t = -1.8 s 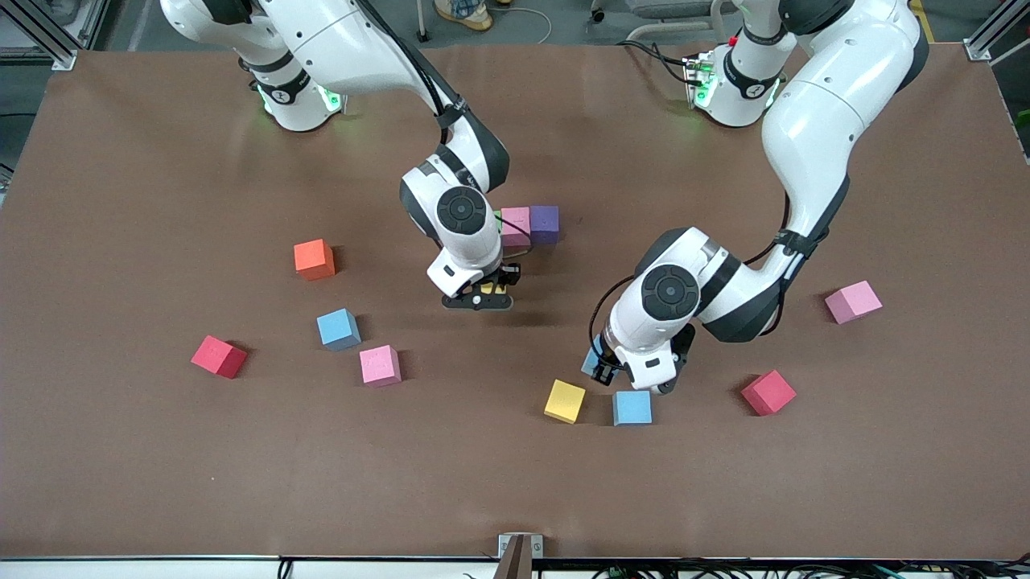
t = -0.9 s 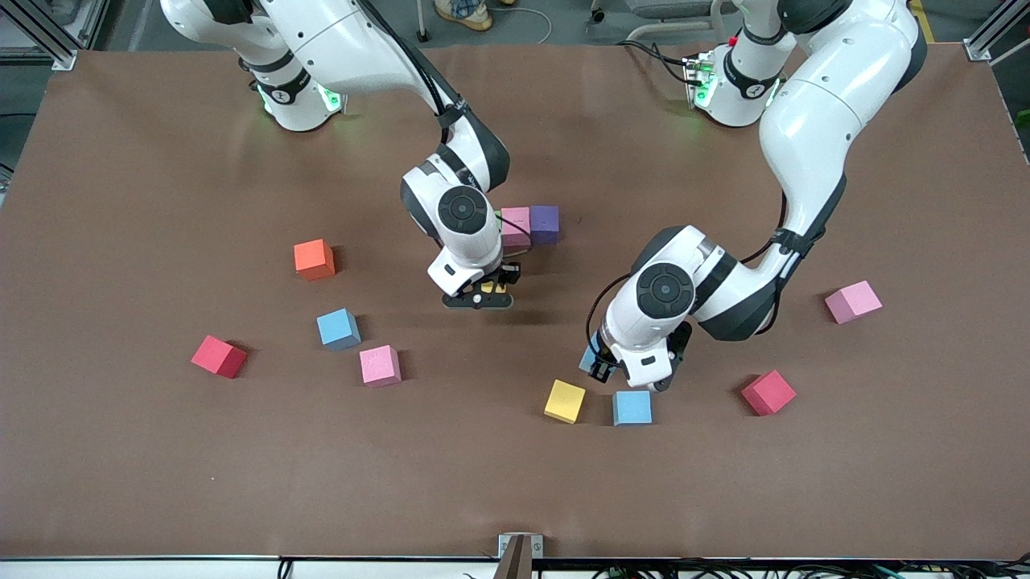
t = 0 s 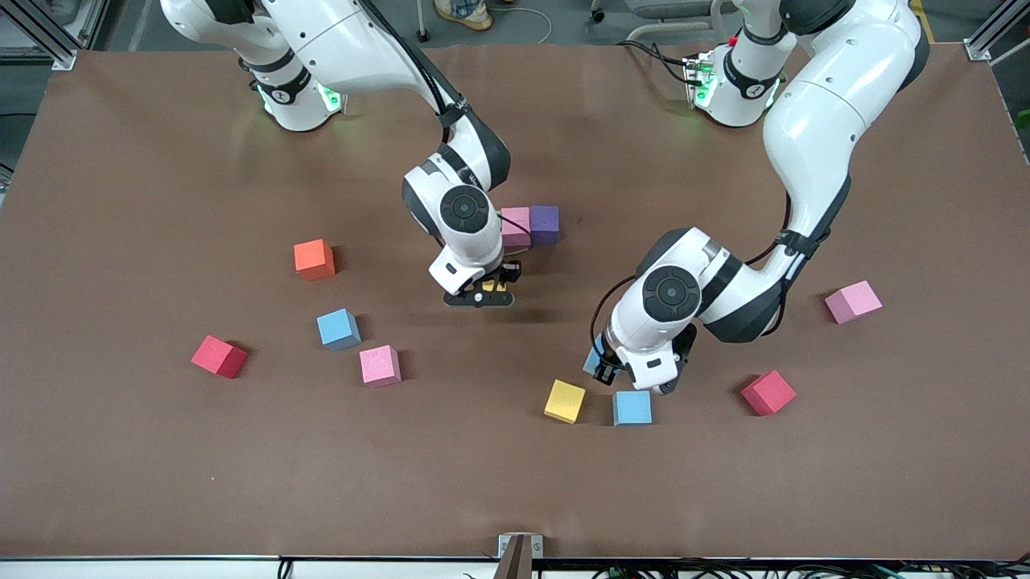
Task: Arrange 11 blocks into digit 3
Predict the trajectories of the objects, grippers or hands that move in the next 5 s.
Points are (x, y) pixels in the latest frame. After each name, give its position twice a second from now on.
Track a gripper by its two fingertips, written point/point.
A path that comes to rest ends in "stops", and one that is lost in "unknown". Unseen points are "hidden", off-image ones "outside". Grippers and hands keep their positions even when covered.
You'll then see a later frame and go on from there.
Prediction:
light blue block: (602, 360) (603, 360) (593, 346) (577, 325) (563, 310) (551, 301) (538, 294) (525, 286) stops
robot's left gripper: (602, 369)/(613, 344) (605, 371)/(616, 346) (594, 360)/(599, 333) (579, 334)/(579, 307) (566, 319)/(564, 292) (554, 308)/(551, 283) (542, 304)/(539, 279) (527, 294)/(525, 269) stops
robot's right gripper: (477, 283)/(501, 283) (476, 283)/(500, 283) (470, 284)/(504, 283) (465, 284)/(507, 283) (458, 286)/(501, 283) (421, 296)/(467, 293) (366, 338)/(412, 338) (355, 357)/(399, 351) (356, 366)/(399, 359) (357, 372)/(383, 368) (361, 371)/(384, 369)

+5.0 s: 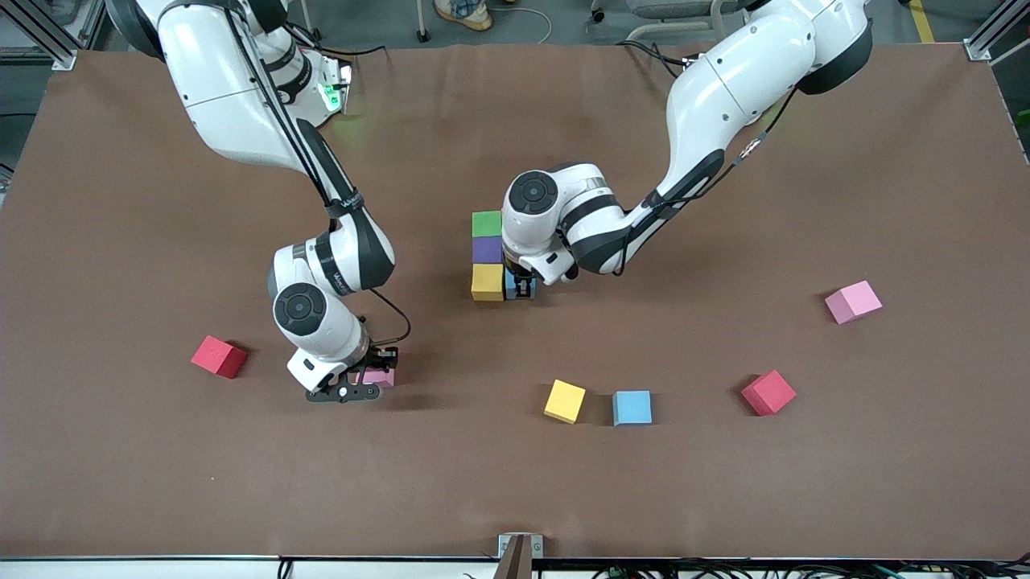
pink block: (377, 370) (398, 368) (407, 367) (413, 365) (422, 361) (439, 350) (456, 338) (467, 329) (470, 325) (476, 320) (481, 317)
robot's left gripper: (522, 290)/(522, 266) (521, 290)/(521, 266) (521, 290)/(521, 266) (519, 291)/(519, 266) (522, 300)/(521, 262) (526, 295)/(527, 256) (592, 346)/(594, 302) (651, 388)/(654, 342) (653, 413)/(654, 367) (642, 426)/(643, 381) (645, 426)/(645, 382)
robot's right gripper: (361, 370)/(385, 369) (385, 363)/(407, 370) (395, 359)/(413, 371) (404, 356)/(418, 373) (414, 352)/(425, 371) (434, 340)/(443, 360) (454, 325)/(461, 346) (458, 320)/(470, 339) (458, 317)/(480, 323) (460, 317)/(482, 318) (467, 315)/(490, 316)

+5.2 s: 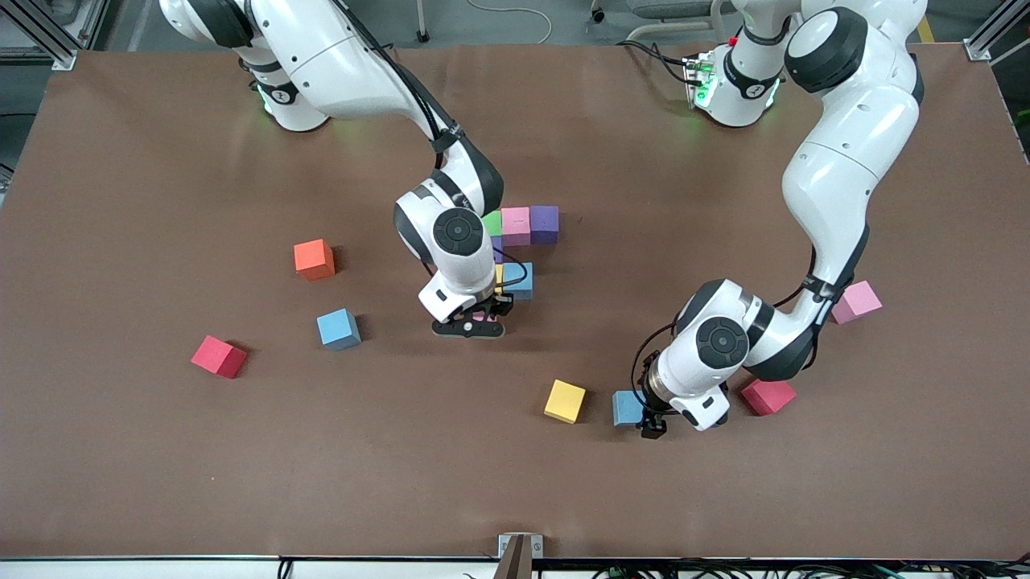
light blue block: (633, 409) (625, 399) (613, 371) (597, 334) (583, 316) (569, 302) (560, 291) (553, 283) stops
robot's left gripper: (643, 424)/(643, 382) (642, 417)/(643, 392) (624, 384)/(625, 359) (610, 342)/(611, 318) (594, 324)/(594, 300) (578, 310)/(579, 287) (569, 300)/(569, 277) (563, 293)/(564, 271) stops
robot's right gripper: (468, 316)/(491, 317) (470, 317)/(493, 318) (477, 312)/(499, 312) (476, 313)/(498, 313) (474, 314)/(496, 314) (473, 313)/(495, 314) (473, 312)/(495, 313) (473, 312)/(495, 313) (468, 311)/(501, 312) (463, 311)/(506, 312) (429, 325)/(474, 328)

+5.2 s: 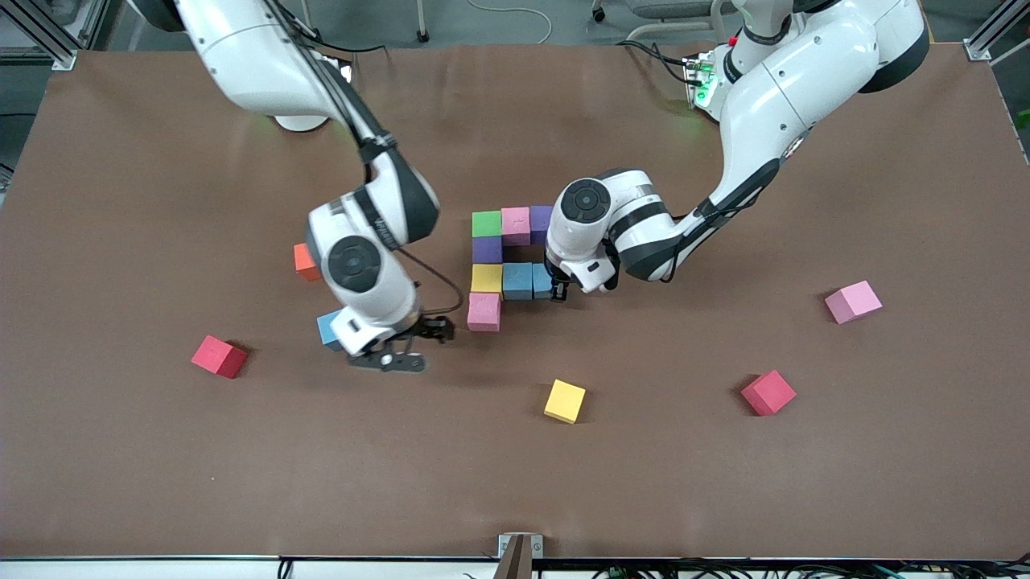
light blue block: (338, 330) (338, 330) (338, 330) (338, 330) (338, 330) (338, 330) (339, 330) (363, 337) (417, 347) (457, 355) (477, 354)
robot's left gripper: (557, 291)/(560, 269) (557, 291)/(560, 269) (556, 292)/(559, 268) (556, 298)/(561, 260) (551, 298)/(557, 259) (589, 314)/(598, 271) (637, 342)/(652, 298) (695, 362)/(723, 322) (726, 359)/(765, 324) (765, 353)/(815, 325) (826, 323)/(884, 303)
robot's right gripper: (393, 336)/(439, 339) (335, 336)/(380, 331) (306, 337)/(349, 328) (304, 339)/(347, 330) (299, 336)/(343, 327) (307, 334)/(350, 325) (319, 333)/(352, 326) (342, 339)/(368, 335) (404, 343)/(430, 343) (444, 352)/(470, 354) (465, 346)/(491, 348)

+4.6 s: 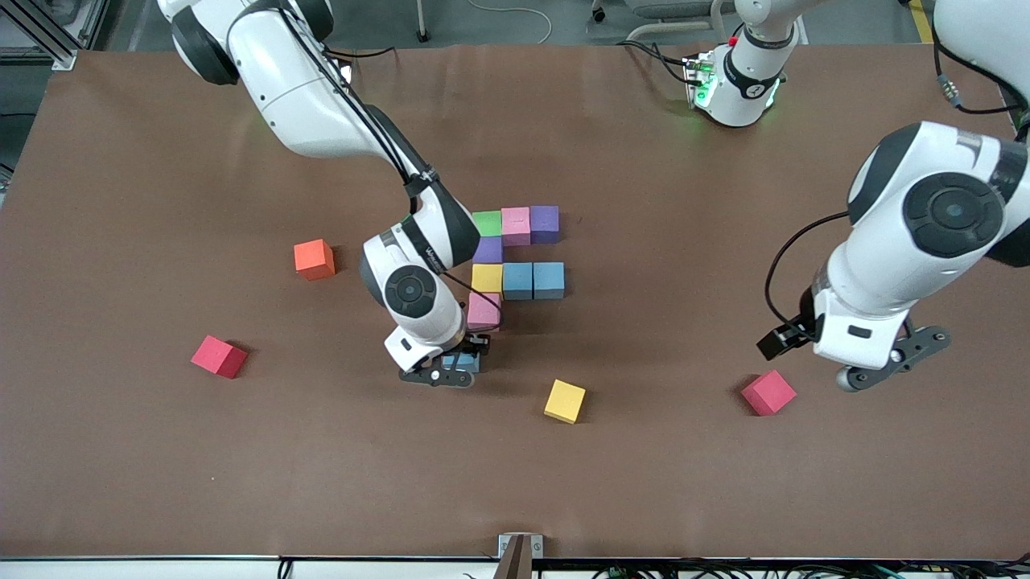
light blue block: (462, 355) (478, 354) (478, 351) (481, 347) stops
red block: (768, 392) (768, 392) (768, 392) (768, 392) (768, 392) (768, 392) (768, 392) (768, 392) (762, 395) (731, 390) (669, 368)
robot's left gripper: (772, 351)/(824, 323) (836, 319)/(896, 300) (843, 330)/(900, 317) (815, 357)/(864, 340) (789, 380)/(832, 359) (774, 393)/(812, 369) (766, 399)/(801, 374) (760, 400)/(792, 376) (764, 400)/(782, 384) (731, 397)/(748, 379) (669, 378)/(680, 354)
robot's right gripper: (448, 351)/(474, 353) (466, 345)/(492, 348) (466, 342)/(491, 345) (469, 339)/(494, 342) (470, 338)/(496, 340) (472, 337)/(497, 339) (471, 339)/(504, 342) (467, 340)/(509, 343) (464, 339)/(507, 342) stops

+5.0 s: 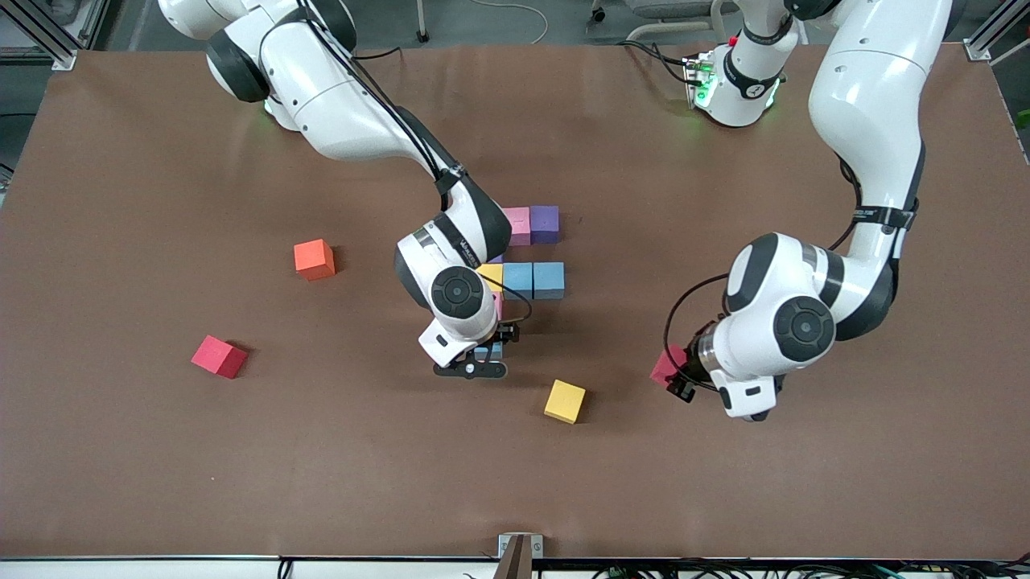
red block: (673, 370) (609, 338) (587, 327) (585, 330) (573, 332) (560, 339) (546, 338) (538, 338) (530, 336) (522, 336) (521, 336)
robot's left gripper: (671, 379)/(683, 355) (608, 351)/(617, 326) (586, 340)/(592, 314) (583, 342)/(587, 316) (576, 338)/(579, 313) (561, 350)/(562, 325) (545, 345)/(545, 321) (540, 347)/(538, 323) (532, 343)/(530, 320) (523, 344)/(522, 321) (523, 345)/(521, 322)
robot's right gripper: (459, 338)/(503, 339) (458, 339)/(501, 340) (456, 339)/(500, 339) (456, 339)/(500, 339) (458, 335)/(503, 335) (383, 346)/(432, 345) (292, 346)/(344, 342) (195, 325)/(249, 319) (127, 292)/(185, 288) (81, 270)/(147, 265) (74, 272)/(141, 267)

